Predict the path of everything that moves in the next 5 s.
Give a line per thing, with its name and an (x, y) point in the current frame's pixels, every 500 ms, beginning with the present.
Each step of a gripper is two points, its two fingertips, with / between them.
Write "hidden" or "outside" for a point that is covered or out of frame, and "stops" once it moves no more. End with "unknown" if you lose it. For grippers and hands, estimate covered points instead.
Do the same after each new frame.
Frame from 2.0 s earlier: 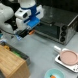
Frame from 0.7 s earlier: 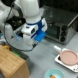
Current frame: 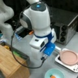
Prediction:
gripper: (43, 59)/(50, 50) (50, 69)/(57, 60) outside/(59, 69) outside/(57, 73) outside/(57, 73) outside/(57, 73) outside/(58, 74) outside/(59, 74) outside/(59, 74) outside/(58, 75) outside/(55, 77)

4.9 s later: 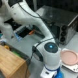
gripper: outside/(55, 76) outside/(53, 77) outside/(53, 77) (50, 77)/(53, 74) (50, 74)/(53, 70) (56, 65)/(58, 61) (62, 59)/(64, 55) (65, 55)/(67, 52) (65, 55)/(67, 52) (65, 56)/(67, 53) (64, 59)/(69, 52)

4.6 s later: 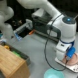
gripper: (65, 56)/(67, 53) (64, 59)/(69, 52) (64, 59)/(70, 52) (65, 59)/(70, 51) (65, 58)/(70, 51) (62, 55)/(67, 47) (56, 52)/(63, 45) (47, 54)/(55, 46) (34, 47)/(41, 40) (25, 45)/(32, 38) (20, 47)/(27, 40)

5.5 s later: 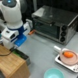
grey drawer: (12, 55) (12, 55) (12, 55) (12, 55) (12, 55) (12, 55) (12, 55) (12, 55) (12, 55) (12, 55) (14, 54)
green toy cucumber: (16, 55) (16, 55) (16, 55) (16, 55) (16, 55) (16, 55) (16, 55) (16, 55) (17, 55) (17, 55) (19, 53)
gripper: (16, 48)/(24, 41) (12, 49)/(21, 42) (10, 49)/(19, 42) (11, 49)/(19, 42) (12, 50)/(20, 43) (12, 50)/(20, 43) (12, 49)/(21, 43) (16, 50)/(23, 44) (16, 50)/(23, 44) (16, 50)/(24, 44) (18, 49)/(25, 42)

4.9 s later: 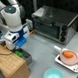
grey drawer: (14, 54) (15, 53) (17, 51) (19, 50) stops
yellow toy bell pepper: (8, 48) (10, 46) (12, 45) (14, 44) stops
green toy cucumber: (18, 54) (20, 52) (22, 51) (24, 50) stops
gripper: (18, 49)/(25, 43) (20, 48)/(27, 42) (23, 46)/(29, 40) (24, 45)/(31, 39) (24, 45)/(30, 39) (22, 46)/(29, 40) (19, 44)/(27, 38) (19, 39)/(27, 33) (24, 40)/(31, 34) (32, 41)/(39, 35) (47, 43)/(54, 37)

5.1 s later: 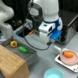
gripper: (49, 44)/(56, 38) (57, 47)/(63, 40) (59, 48)/(65, 41) (62, 52)/(68, 45) (64, 54)/(69, 46) (64, 55)/(70, 47) (65, 57)/(70, 49) (64, 57)/(69, 50) (64, 59)/(69, 52) stops

